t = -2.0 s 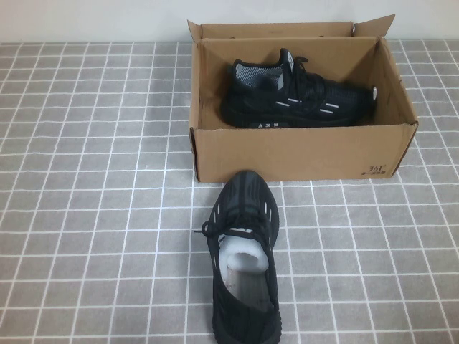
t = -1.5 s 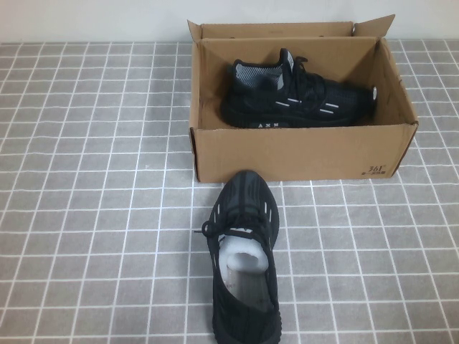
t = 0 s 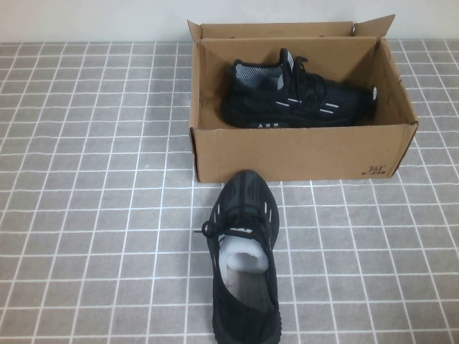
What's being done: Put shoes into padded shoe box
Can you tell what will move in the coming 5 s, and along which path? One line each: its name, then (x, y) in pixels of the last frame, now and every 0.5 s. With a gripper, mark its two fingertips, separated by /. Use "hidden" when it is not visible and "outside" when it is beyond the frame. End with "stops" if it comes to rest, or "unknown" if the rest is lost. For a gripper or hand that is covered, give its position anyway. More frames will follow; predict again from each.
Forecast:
black sneaker with white stuffing: (245, 258) (245, 258) (245, 258) (245, 258) (245, 258) (245, 258) (245, 259) (246, 259) (259, 257) (298, 221) (323, 140)
robot's left gripper: outside outside (38, 162)/(38, 163) (153, 173)/(153, 173) (223, 199)/(223, 200) (252, 199)/(259, 224) (250, 210)/(257, 245) (257, 232)/(258, 238) (261, 209)/(261, 211) (298, 179)/(298, 180) (316, 61)/(317, 61)

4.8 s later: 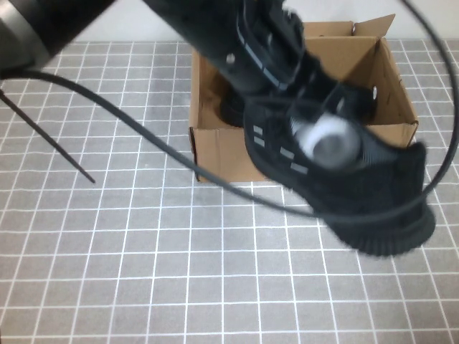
black sneaker with white stuffing: (337, 172) (301, 93) (301, 85) (304, 64) (303, 68) (301, 78) (301, 84) (299, 86) (295, 96) (294, 102) (295, 102)
robot's left gripper: (319, 112)/(320, 112) (281, 36)/(283, 36) (277, 43)/(278, 43) (292, 28)/(293, 28) (297, 14)/(298, 14) (297, 37)/(298, 37) (300, 52)/(301, 52) (295, 48)/(296, 48) (298, 69)/(299, 69) (313, 71)/(314, 71) (309, 75)/(310, 75)

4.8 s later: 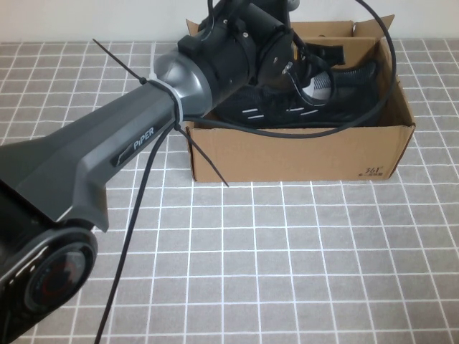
black sneaker with white stuffing: (296, 100) (294, 103) (288, 108) (278, 115) stops
robot's left gripper: (311, 75)/(312, 74) (309, 76)/(310, 76) (303, 83)/(311, 82) (281, 69)/(307, 70) (264, 33)/(266, 34) outside outside (41, 102)/(42, 102) outside outside outside

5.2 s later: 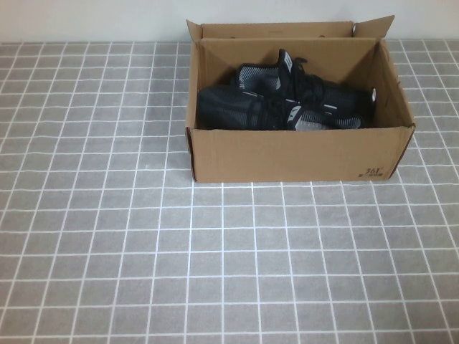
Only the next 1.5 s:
robot's left gripper: outside outside outside (4, 323)/(4, 323)

